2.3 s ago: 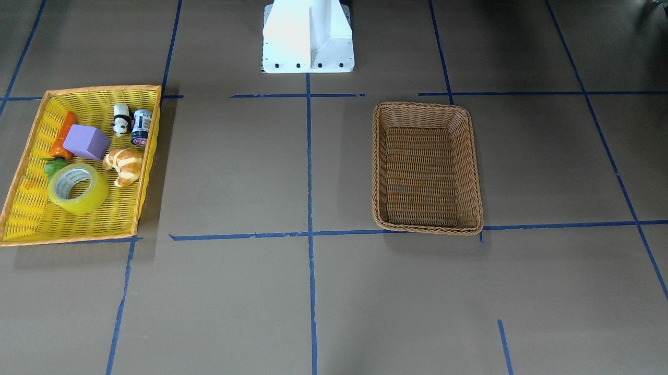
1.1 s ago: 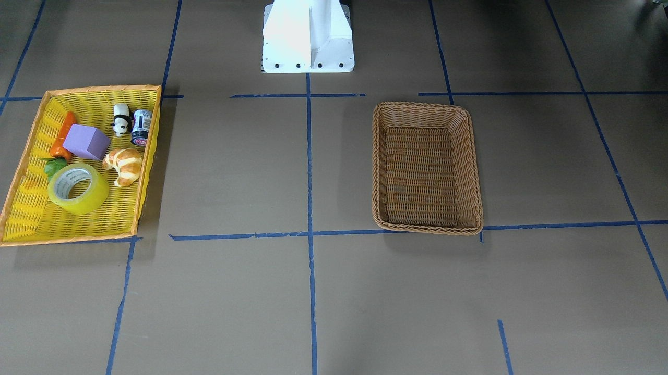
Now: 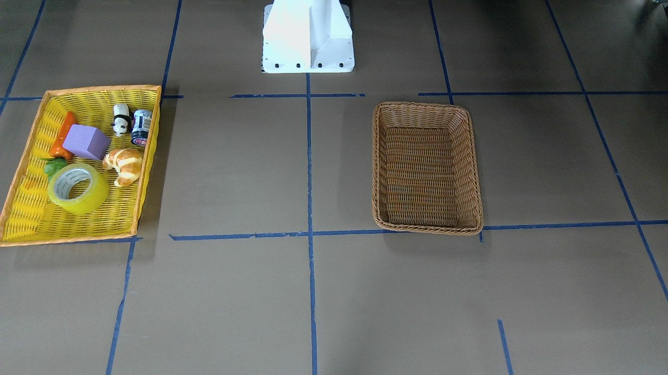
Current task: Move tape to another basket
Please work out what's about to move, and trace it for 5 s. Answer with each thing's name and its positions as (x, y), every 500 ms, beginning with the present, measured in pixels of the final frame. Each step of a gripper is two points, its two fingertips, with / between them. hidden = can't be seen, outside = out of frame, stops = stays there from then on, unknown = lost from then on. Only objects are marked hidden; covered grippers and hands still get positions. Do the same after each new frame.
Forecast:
robot's right gripper: outside outside outside (27, 179)/outside (55, 179)/(12, 186) (72, 192)/(32, 198) (80, 190)/(41, 196) (76, 186)/(38, 191) (71, 188)/(50, 192) (67, 188)/(59, 189) (55, 184)/(47, 186)

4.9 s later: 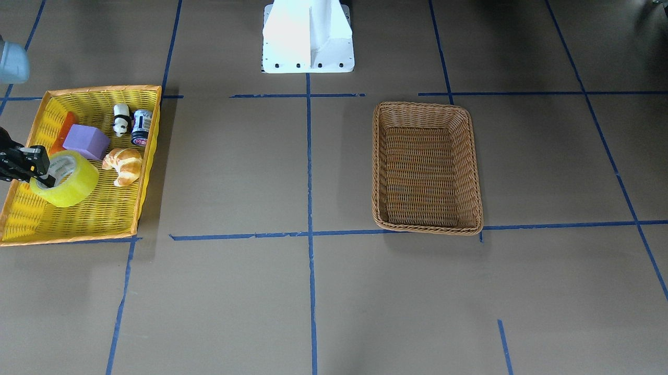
yellow tape roll: (65, 178) (124, 167) (182, 157) (229, 125) (271, 86) (307, 49) (321, 30) (328, 18) (336, 7) (341, 4) (343, 5)
robot's left gripper: outside outside/(663, 125) (611, 147)/(582, 142) (540, 135)/(521, 126) (490, 92)/(484, 76) (418, 37)/(418, 13) (376, 16)/outside (356, 8)/outside (348, 3)/outside stops
robot's right gripper: (53, 184)/(46, 186) (96, 184)/(89, 185) (174, 165)/(168, 166) (234, 138)/(230, 141) (269, 97)/(267, 101) (306, 61)/(304, 66) (318, 37)/(316, 43) (325, 24)/(322, 30) (332, 15)/(330, 21) (339, 9)/(337, 15) (340, 9)/(338, 16)

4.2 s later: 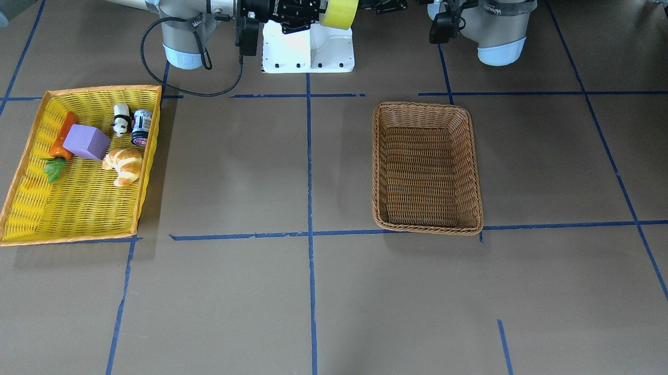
yellow tape roll: (340, 3) (342, 4) (344, 5) (346, 6) (350, 4) (371, 31) (396, 67) (412, 105) (425, 135) (425, 153) (423, 163)
robot's left gripper: (348, 3)/outside (346, 0)/outside outside outside outside (367, 7)/(366, 2) (382, 63)/(379, 60) (395, 102)/(389, 100) (408, 133)/(401, 131) (407, 150)/(399, 149) (413, 164)/(400, 162)
robot's right gripper: (336, 10)/(334, 17) (340, 9)/(338, 15) (340, 10)/(338, 16) (341, 7)/(336, 19) outside/(327, 27) (333, 3)/(322, 35) (309, 45)/(291, 75) (265, 110)/(233, 132) (192, 164)/(148, 178) (123, 177)/(75, 193) (71, 173)/(21, 190)

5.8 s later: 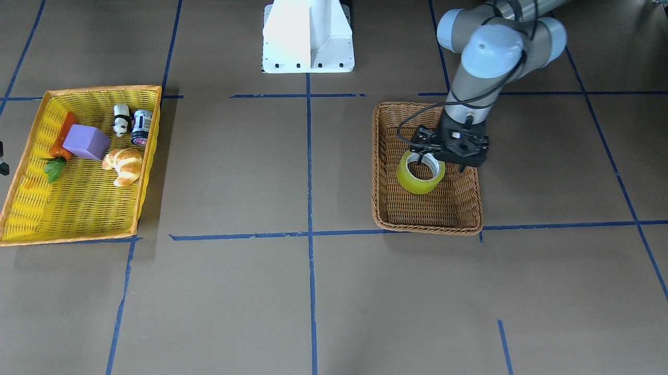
robot's left gripper: (456, 169)/(418, 162) (536, 164)/(496, 155) (622, 146)/(583, 137) outside/(643, 126) outside outside stops
robot's right gripper: (8, 172)/outside outside outside outside outside stops

